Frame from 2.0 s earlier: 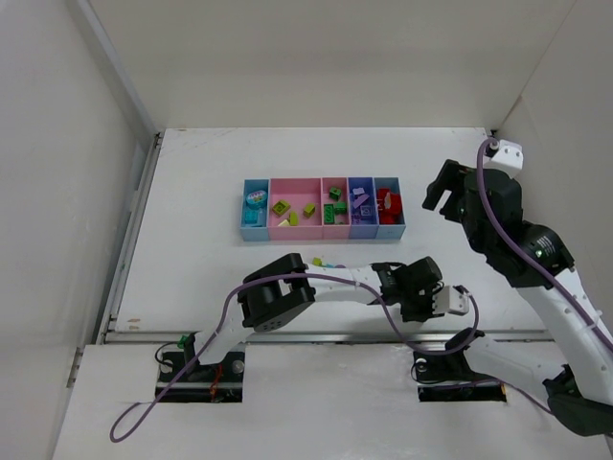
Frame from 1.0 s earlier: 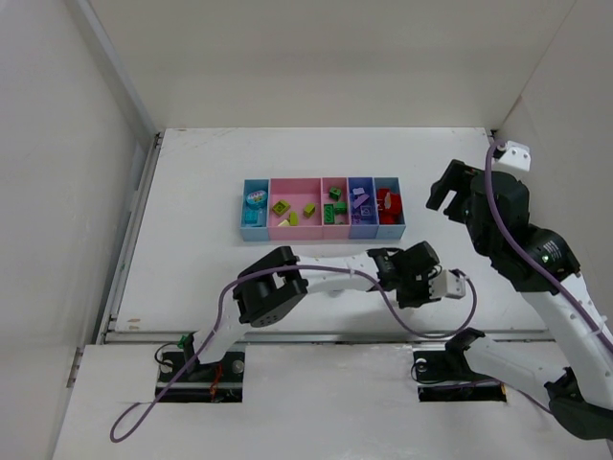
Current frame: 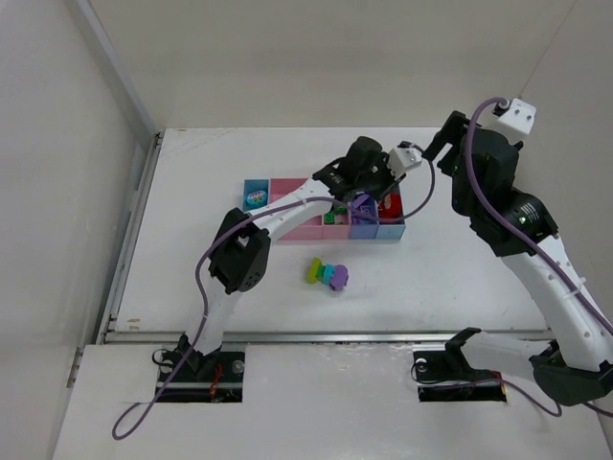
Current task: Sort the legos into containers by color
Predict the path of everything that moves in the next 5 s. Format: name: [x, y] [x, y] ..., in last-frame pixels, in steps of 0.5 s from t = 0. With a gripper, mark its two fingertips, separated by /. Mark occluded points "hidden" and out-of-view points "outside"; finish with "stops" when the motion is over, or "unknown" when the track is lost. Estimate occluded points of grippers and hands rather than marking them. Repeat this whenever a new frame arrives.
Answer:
purple rounded lego: [339, 278] [339, 278] [339, 278] [339, 278] [338, 279] [338, 279] [336, 281] [328, 260] [317, 228] [310, 233] [305, 238]
teal lego brick: [328, 275] [328, 275] [328, 275] [328, 275] [327, 276] [327, 277] [327, 276] hidden hidden hidden [292, 242]
long lime lego brick: [314, 270] [314, 270] [314, 270] [314, 270] hidden hidden hidden [302, 266] [290, 246] [286, 252] [281, 254]
robot's left gripper: [395, 184]/[397, 188] [390, 183]/[392, 187] [385, 171]/[395, 184] [373, 176]/[385, 193] [336, 230]/[329, 266] [328, 266]/[320, 297] [327, 272]/[326, 286] [319, 268]/[319, 278] [304, 229]/[307, 240] [293, 231]/[298, 242] [296, 235]/[300, 247]
robot's right gripper: [440, 132]/[475, 148] [431, 133]/[465, 148] [430, 134]/[465, 148] [418, 143]/[455, 152] [390, 214]/[425, 206] [384, 220]/[417, 213] [379, 221]/[412, 214] [371, 224]/[404, 217] [315, 228]/[340, 216] [297, 230]/[319, 220] [288, 227]/[299, 221]

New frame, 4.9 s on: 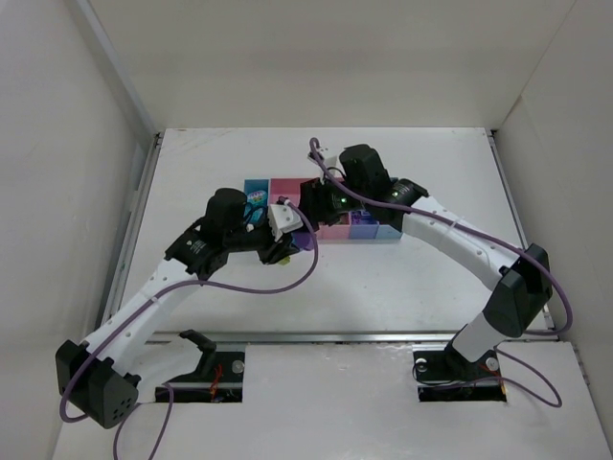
purple rounded lego: [304, 239] [313, 234] [364, 196] [364, 202] [363, 208] [363, 212] [363, 212] hidden hidden hidden hidden
teal lego brick: [294, 246] [285, 220] [290, 220] [289, 201] [289, 182] [288, 169] [286, 168] [284, 166] [284, 165] [285, 168] [277, 171]
long lime lego brick: [283, 258] [275, 237] [281, 237] [284, 217] [286, 197] [288, 185] hidden hidden hidden [277, 190] hidden
robot's left gripper: [296, 236]/[300, 248] [283, 216]/[289, 226] [287, 216]/[293, 224] [287, 208]/[295, 214] [280, 186]/[289, 188] [280, 169]/[289, 168] [278, 168]/[288, 167] [274, 164]/[284, 162] [277, 165]/[286, 163] [277, 167]/[286, 164] [258, 164]/[267, 161]
robot's right gripper: [288, 228]/[302, 221] [300, 220]/[307, 217] [362, 180]/[375, 180] [354, 185]/[375, 184] [349, 183]/[376, 178] [290, 192]/[315, 186] [279, 192]/[301, 186] [272, 189]/[292, 184] [273, 185]/[287, 182] [276, 181]/[285, 181] [290, 200]/[299, 198]

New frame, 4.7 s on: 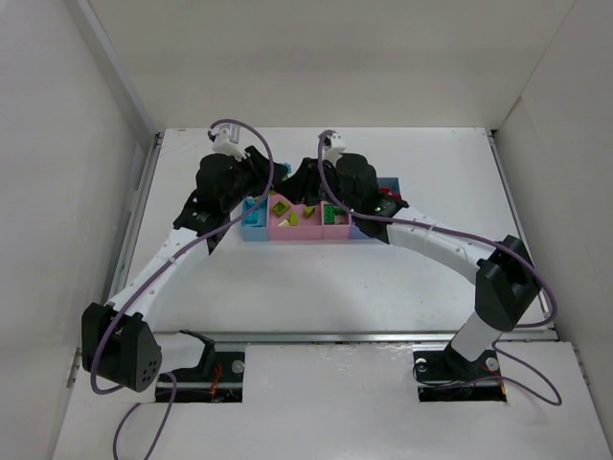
teal lego brick: [285, 170] [270, 171] [264, 192] [261, 206] [260, 212] [261, 215] hidden hidden hidden [261, 215] [261, 215]
green lego brick: hidden [291, 192] [293, 193] [295, 194] [298, 200] [300, 217] [296, 234] [293, 235] [287, 211] [283, 188] hidden
long lime lego brick: [277, 190] hidden hidden hidden hidden [297, 222] [297, 234] [298, 234] [290, 217] [286, 204] [297, 205]
robot's left gripper: [275, 169]/[284, 166] [258, 166]/[267, 163] [254, 196]/[264, 199] [246, 195]/[271, 209] [249, 191]/[266, 203] [288, 210]/[282, 241] [297, 227]/[286, 259] [296, 231]/[293, 244] [267, 191]/[272, 200] [271, 176]/[280, 180] [271, 171]/[280, 175]
robot's right gripper: [278, 186]/[287, 185] [290, 200]/[299, 198] [291, 201]/[301, 198] [293, 203]/[302, 200] [296, 204]/[305, 200] [300, 226]/[306, 216] [296, 244]/[300, 232] [293, 245]/[297, 233] [325, 242]/[333, 233] [304, 184]/[314, 180] [292, 192]/[317, 183]

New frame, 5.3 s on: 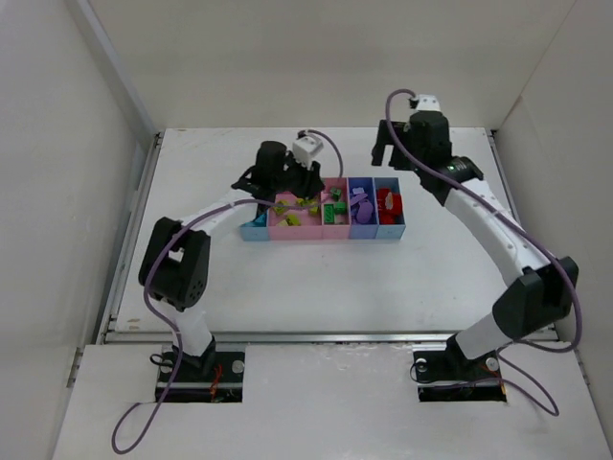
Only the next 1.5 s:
robot's left gripper: [315, 180]/[323, 185] [329, 193]/[346, 208] [305, 159]/[334, 176] [116, 184]/[153, 169]
robot's right gripper: [371, 152]/[404, 154] [387, 174]/[421, 177] [403, 161]/[438, 165] [465, 155]/[496, 178]

